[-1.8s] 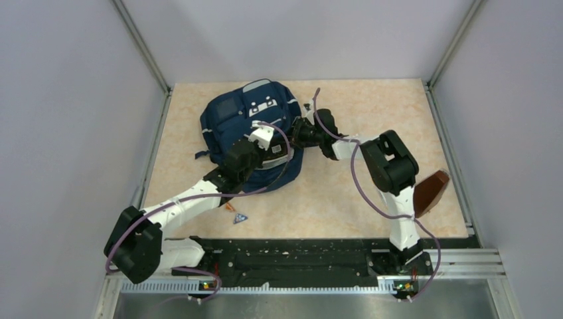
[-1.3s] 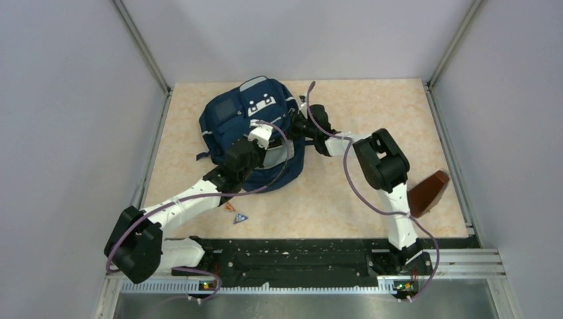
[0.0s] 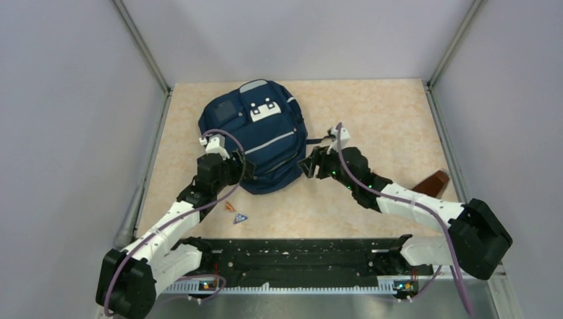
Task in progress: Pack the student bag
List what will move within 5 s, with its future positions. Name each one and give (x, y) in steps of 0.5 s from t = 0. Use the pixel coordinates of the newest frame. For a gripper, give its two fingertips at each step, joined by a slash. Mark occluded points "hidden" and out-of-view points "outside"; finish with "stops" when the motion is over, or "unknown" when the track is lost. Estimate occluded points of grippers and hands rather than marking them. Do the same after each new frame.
robot's left gripper: (240, 169)/(254, 165) (235, 170)/(247, 164) (237, 174)/(246, 168) (241, 173)/(245, 170) (239, 169)/(240, 169) (240, 169)/(240, 169) (246, 167)/(254, 169) (254, 169)/(264, 176) (256, 165)/(267, 174) (255, 163)/(265, 172) (257, 159)/(267, 167)
robot's right gripper: (299, 162)/(311, 159) (262, 176)/(271, 171) (255, 181)/(265, 176) (254, 178)/(264, 172) (259, 175)/(260, 174) (264, 175)/(265, 175) (266, 170)/(267, 170) stops

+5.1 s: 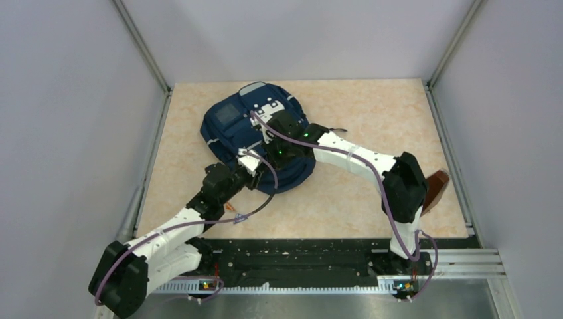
robot's left gripper: (258, 159)/(266, 166) (261, 161)/(264, 164) (261, 160)/(261, 160) (261, 163)/(261, 163) (257, 166)/(257, 166) (256, 166)/(256, 166) (256, 166)/(256, 166) (256, 166)/(256, 166) (253, 166)/(253, 166) (252, 164)/(252, 164) (241, 163)/(241, 163)
robot's right gripper: (269, 168)/(270, 167) (269, 167)/(269, 167) (270, 162)/(271, 161) (274, 162)/(276, 161) (283, 173)/(290, 168) (270, 172)/(278, 165) (263, 172)/(270, 165) (266, 170)/(270, 166) (268, 170)/(269, 169) (282, 158)/(282, 158) (304, 147)/(304, 147)

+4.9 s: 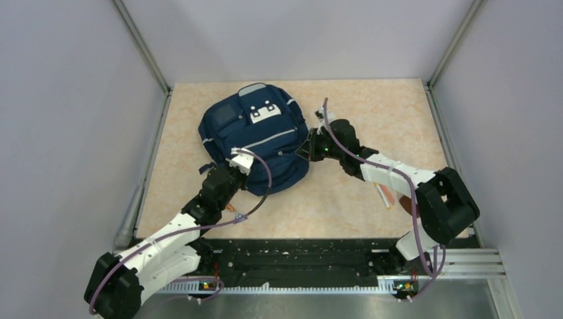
navy blue backpack: (253, 137) (250, 138) (250, 138) (250, 138) (250, 138) (249, 139) (249, 139) (249, 139) (249, 139) (246, 139) (242, 139)
robot's left gripper: (246, 163)/(246, 163) (238, 166)/(238, 166) (239, 167)/(239, 167) (238, 168)/(238, 168) (235, 166)/(235, 166) (237, 166)/(237, 166) (241, 168)/(241, 168) (241, 168)/(241, 168) (239, 167)/(239, 167) (234, 166)/(234, 166) (234, 166)/(234, 166)
robot's right gripper: (297, 151)/(297, 151) (301, 144)/(307, 142) (281, 168)/(289, 158) (274, 166)/(278, 160) (276, 163)/(277, 163) (280, 161)/(280, 161) (277, 163)/(281, 159) (276, 160)/(278, 158) (276, 159)/(276, 159) (288, 159)/(288, 158) (291, 151)/(291, 151)

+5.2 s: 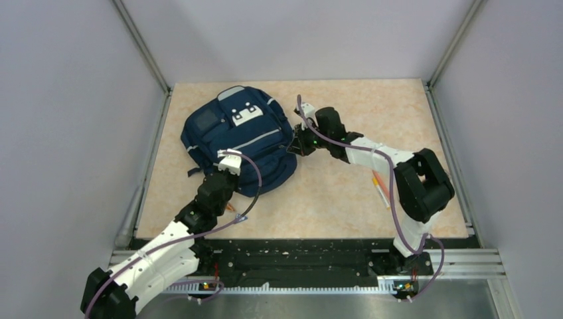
navy blue backpack: (240, 139) (245, 137) (247, 137) (248, 137) (248, 140) (248, 142) (249, 145) (249, 148) (248, 151) stops
robot's left gripper: (233, 165)/(233, 165) (235, 162)/(245, 167) (274, 142)/(287, 153) (274, 131)/(288, 139) (285, 139)/(285, 139) (284, 145)/(284, 145) (283, 150)/(283, 150) (280, 147)/(280, 147) (281, 153)/(281, 153) (269, 146)/(288, 158) (216, 167)/(238, 159)
robot's right gripper: (291, 148)/(291, 148) (299, 150)/(299, 150) (310, 145)/(310, 145) (310, 145)/(310, 145) (312, 142)/(312, 142) (309, 133)/(309, 133) (294, 121)/(294, 121) (285, 115)/(285, 115) (306, 108)/(319, 103) (307, 127)/(319, 121) (283, 142)/(292, 136)

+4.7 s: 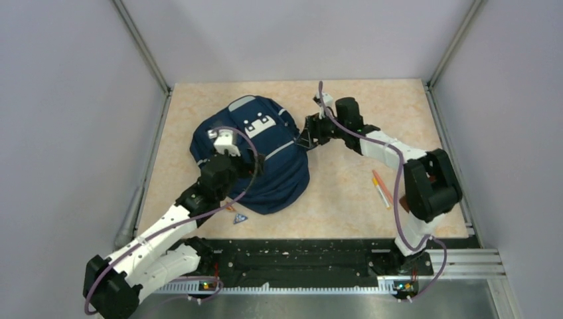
navy blue backpack: (251, 153) (251, 153) (263, 152) (280, 150) (283, 150) (285, 144) (286, 141) (287, 139) (287, 140) (285, 142) (284, 145)
robot's left gripper: (240, 155)/(263, 155) (219, 170)/(239, 161) (252, 151)/(255, 150) (248, 142)/(260, 142) (252, 160)/(254, 159) (250, 145)/(251, 145) (249, 140)/(250, 139) (250, 138)/(251, 138) (250, 137)/(251, 137) (250, 138)/(250, 138) (244, 142)/(245, 142)
robot's right gripper: (295, 141)/(306, 136) (285, 139)/(285, 138) (310, 150)/(310, 150) (317, 145)/(330, 141) (311, 152)/(321, 146) (306, 155)/(314, 149) (300, 175)/(306, 168) (309, 173)/(319, 165) (302, 179)/(313, 171) (304, 174)/(304, 174) (290, 190)/(291, 189)

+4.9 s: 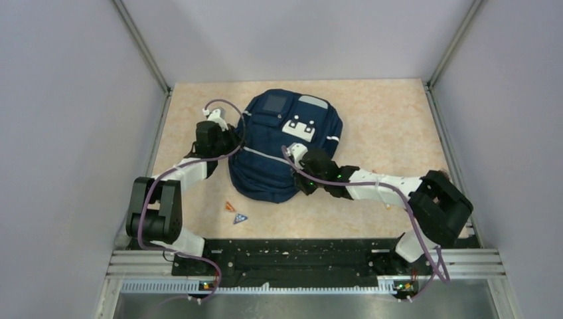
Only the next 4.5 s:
robot's left gripper: (245, 142)/(246, 142) (240, 142)/(240, 142) (243, 140)/(244, 140) (258, 146)/(259, 146) (259, 147)/(259, 147) (252, 148)/(265, 144) (245, 141)/(259, 138) (257, 145)/(257, 145) (256, 146)/(256, 146) (248, 145)/(261, 145)
robot's right gripper: (296, 185)/(296, 185) (276, 198)/(277, 198) (288, 181)/(288, 181) (306, 162)/(306, 162) (288, 171)/(288, 170) (283, 172)/(283, 172) (283, 172)/(283, 172) (282, 174)/(282, 174) (264, 181)/(265, 181) (273, 177)/(284, 170)

